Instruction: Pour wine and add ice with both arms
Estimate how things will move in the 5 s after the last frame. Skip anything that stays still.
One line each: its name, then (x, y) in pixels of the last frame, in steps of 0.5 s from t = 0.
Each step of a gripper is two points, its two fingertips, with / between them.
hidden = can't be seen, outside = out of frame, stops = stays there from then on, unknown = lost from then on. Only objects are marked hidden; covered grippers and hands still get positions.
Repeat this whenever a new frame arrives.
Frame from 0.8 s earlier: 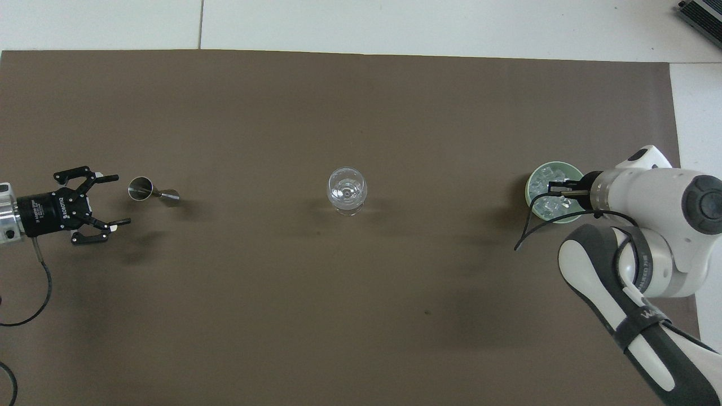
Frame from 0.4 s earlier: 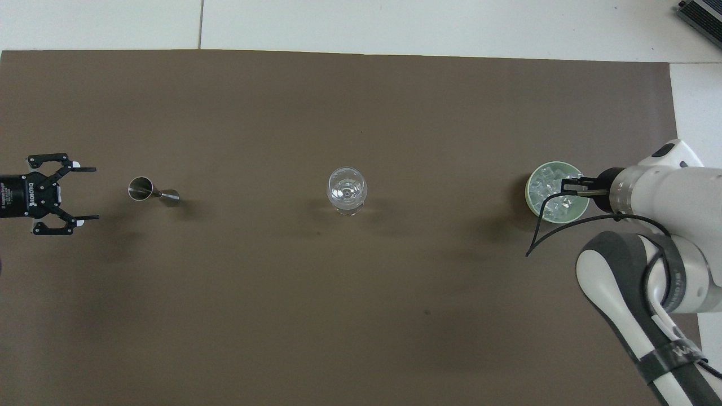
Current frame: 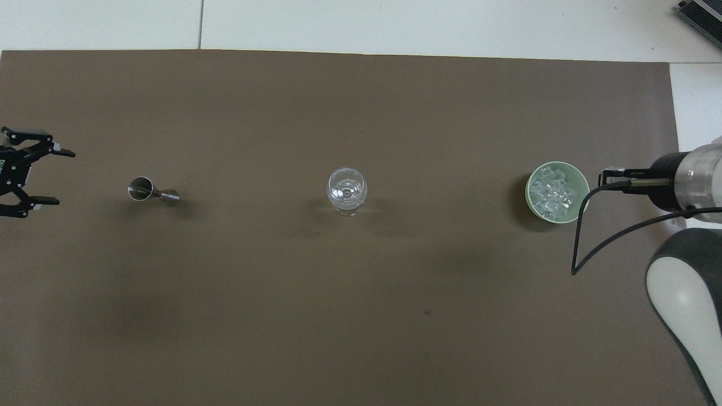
robot's left gripper: (71, 155)/(57, 198) (61, 154)/(23, 185) (54, 157)/(4, 178) (80, 172)/(23, 178) (107, 174)/(49, 175) (74, 185)/(8, 184) (74, 190)/(8, 188) (75, 195)/(10, 194) (83, 197)/(19, 195) stops
robot's right gripper: (616, 181)/(602, 181) (634, 163)/(618, 163) (580, 164)/(565, 163) (470, 164)/(456, 161) (390, 169)/(377, 166) (352, 172)/(339, 168) (348, 186)/(336, 183) (350, 189)/(338, 186) stops

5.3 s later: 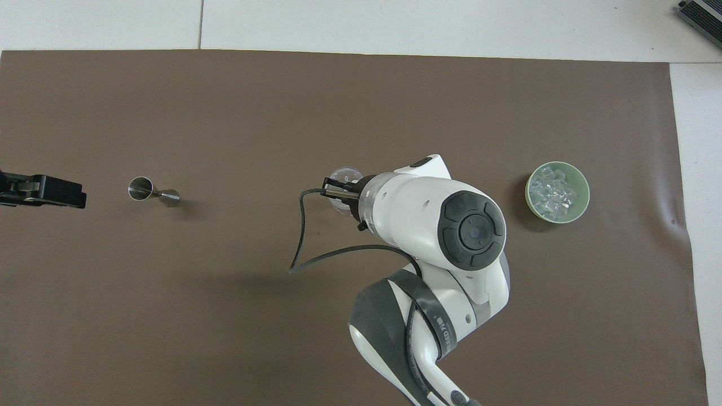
robot's right gripper: (352, 193)/(336, 189) (358, 194)/(331, 186) (392, 191)/(346, 175) (472, 209)/(422, 198) (527, 215)/(474, 209) (580, 197)/(523, 188) (611, 179)/(552, 171) (620, 178)/(561, 171) (613, 190)/(556, 184) stops

